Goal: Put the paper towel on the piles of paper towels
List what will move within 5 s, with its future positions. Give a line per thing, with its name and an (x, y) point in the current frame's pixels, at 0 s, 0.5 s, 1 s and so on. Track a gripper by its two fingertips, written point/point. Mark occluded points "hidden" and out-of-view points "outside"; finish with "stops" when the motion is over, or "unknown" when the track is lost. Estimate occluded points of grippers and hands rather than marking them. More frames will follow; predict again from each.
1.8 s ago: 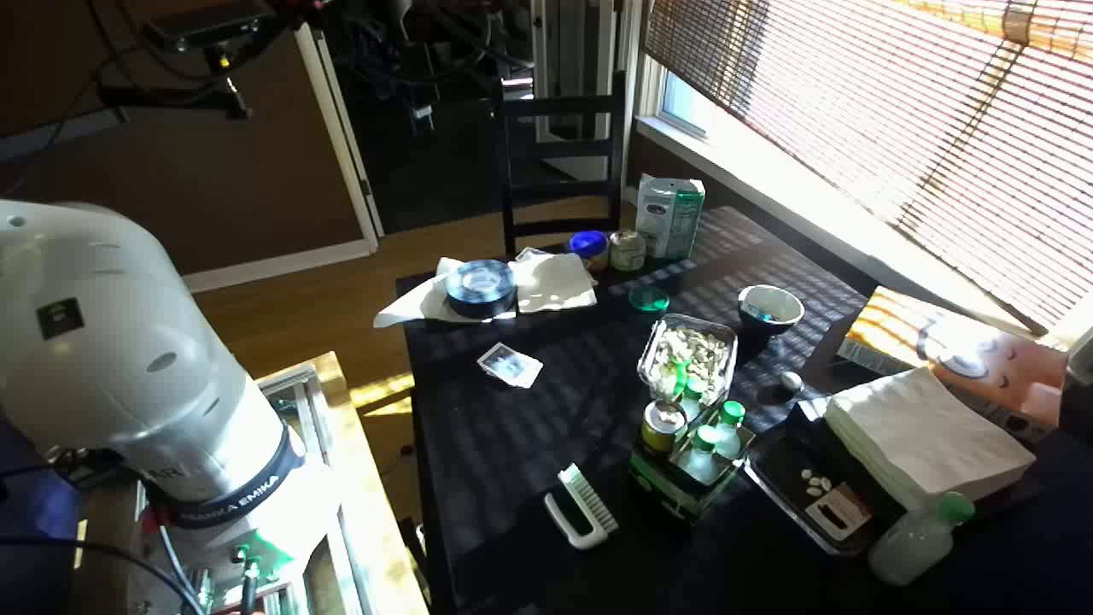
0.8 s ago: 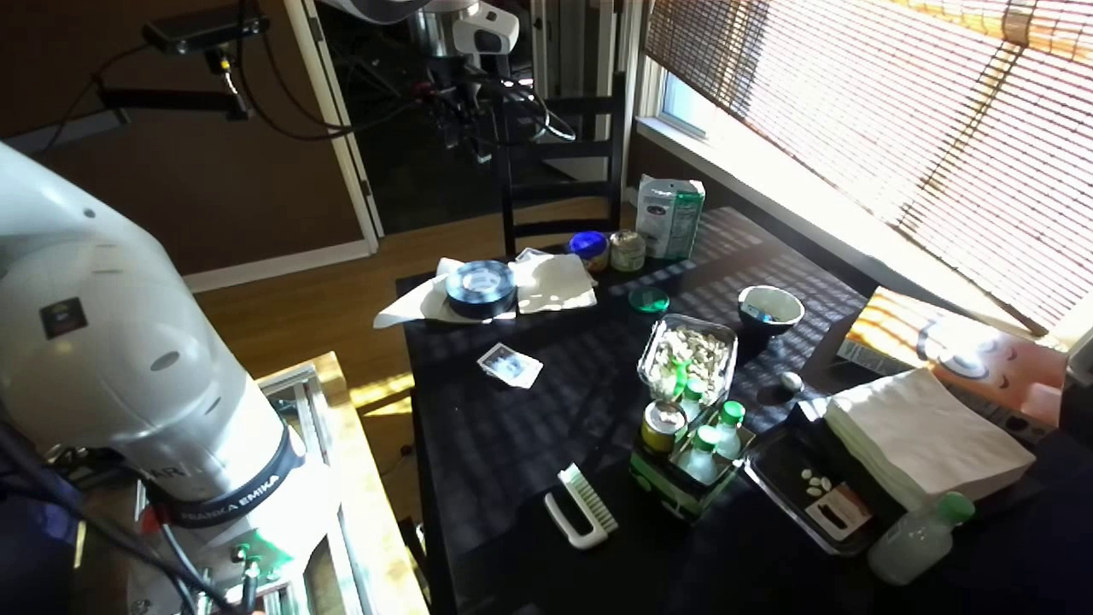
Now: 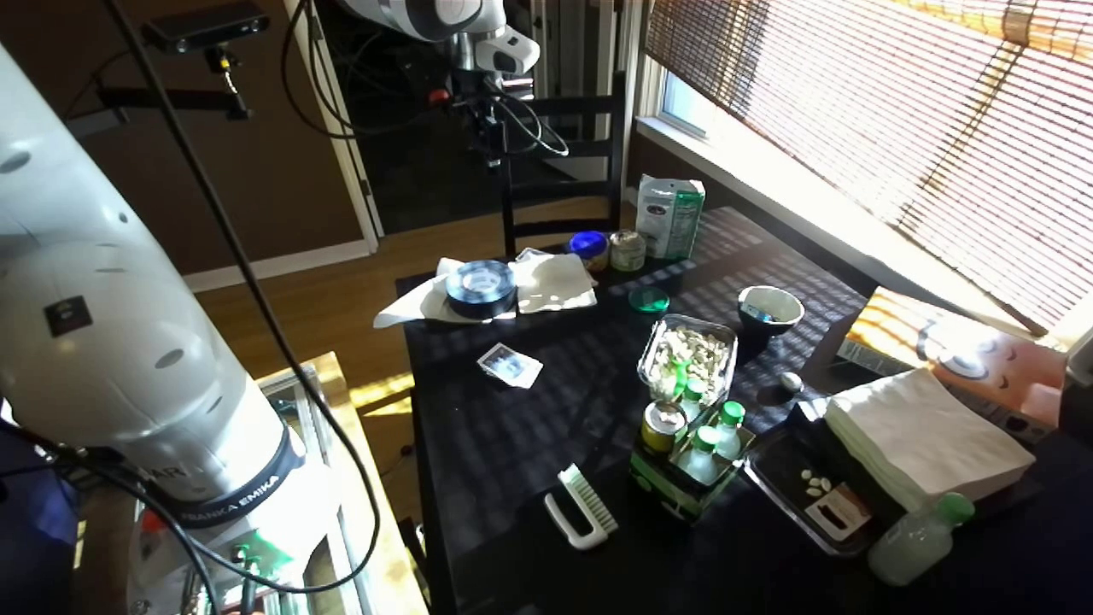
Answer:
white paper towel: (553, 282) (553, 282) (553, 282) (553, 282) (553, 282) (553, 282) (553, 282) (553, 281) (553, 281) (556, 275) (571, 249)
blue plastic lid: (587, 243) (587, 243) (587, 243) (587, 243) (587, 243) (587, 243) (587, 243) (587, 243) (587, 243) (591, 239) (608, 222)
gripper: (493, 174)/(475, 148) (532, 200)/(526, 179) (496, 218)/(499, 207) (514, 222)/(514, 213) (544, 240)/(538, 229) (539, 256)/(532, 244) (544, 263)/(539, 254) (548, 267)/(545, 258) (548, 269)/(546, 264) (548, 258)/(548, 257) (568, 222)/(568, 222)

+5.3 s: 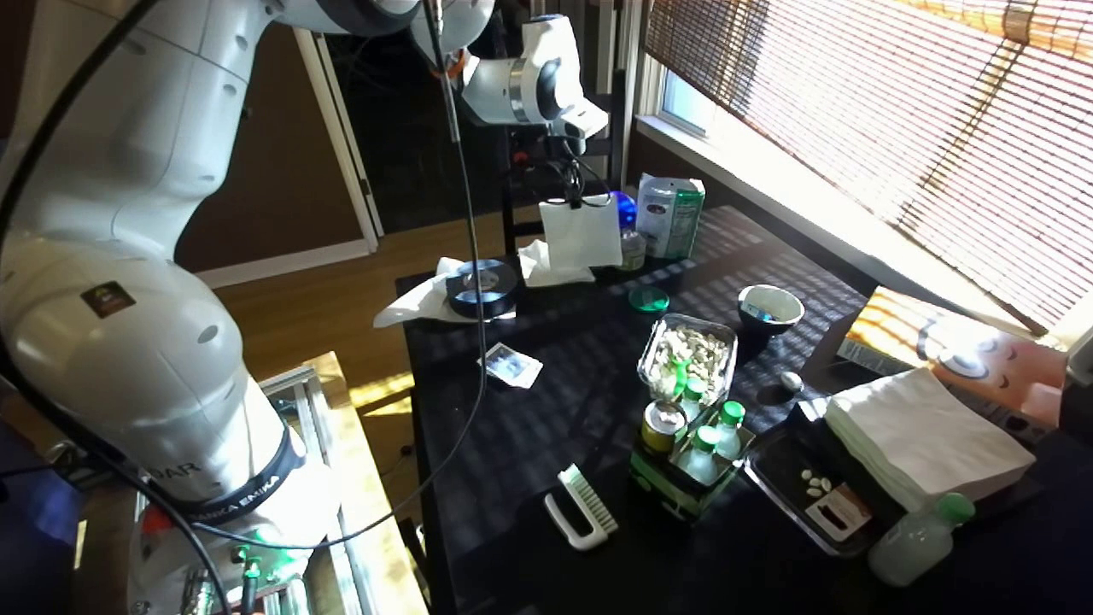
white paper towel: (581, 232) (605, 235) (671, 236) (726, 242) (777, 262) (828, 282) (856, 294) (934, 323) (1008, 348) (1004, 355) (1008, 358)
blue plastic lid: (620, 210) (645, 211) (712, 215) (767, 224) (828, 245) (890, 266) (914, 288) (958, 307) hidden hidden hidden
gripper: (576, 206)/(576, 206) (594, 208)/(594, 207) (669, 203)/(670, 202) (697, 197)/(698, 196) (743, 208)/(744, 207) (836, 230)/(837, 229) (850, 242)/(851, 240) (945, 271)/(946, 269) (1017, 294)/(1017, 293) (1017, 299)/(1017, 297) (1006, 317)/(1006, 316)

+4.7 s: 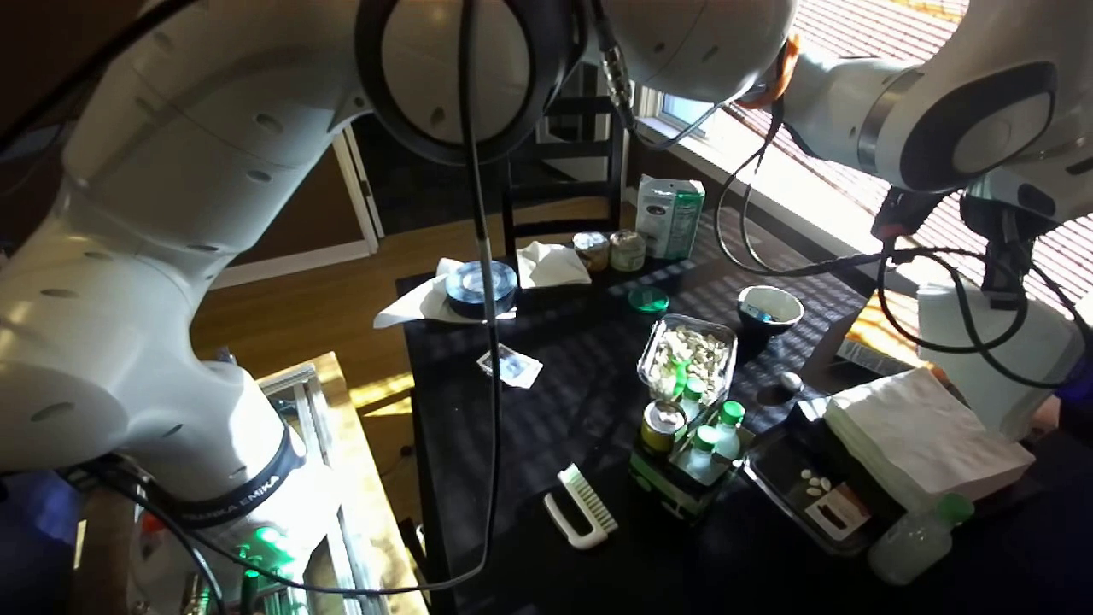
white paper towel: (1001, 357) (1014, 359) (1013, 370) (1011, 382) (1006, 392) (990, 384) (958, 401) (935, 413) (933, 421) (934, 429) (932, 433)
blue plastic lid: hidden hidden hidden hidden hidden hidden (1026, 446) (1002, 453) (991, 456) (993, 468) (986, 474)
gripper: (1005, 306)/(1006, 304) (1024, 314)/(1024, 312) (1029, 315)/(1029, 313) (1030, 329)/(1030, 327) (1001, 358)/(1001, 356) (978, 351)/(978, 349) (952, 388)/(951, 387) (920, 391)/(920, 390) (933, 398)/(933, 397) (943, 415)/(943, 413) (922, 411)/(922, 409)

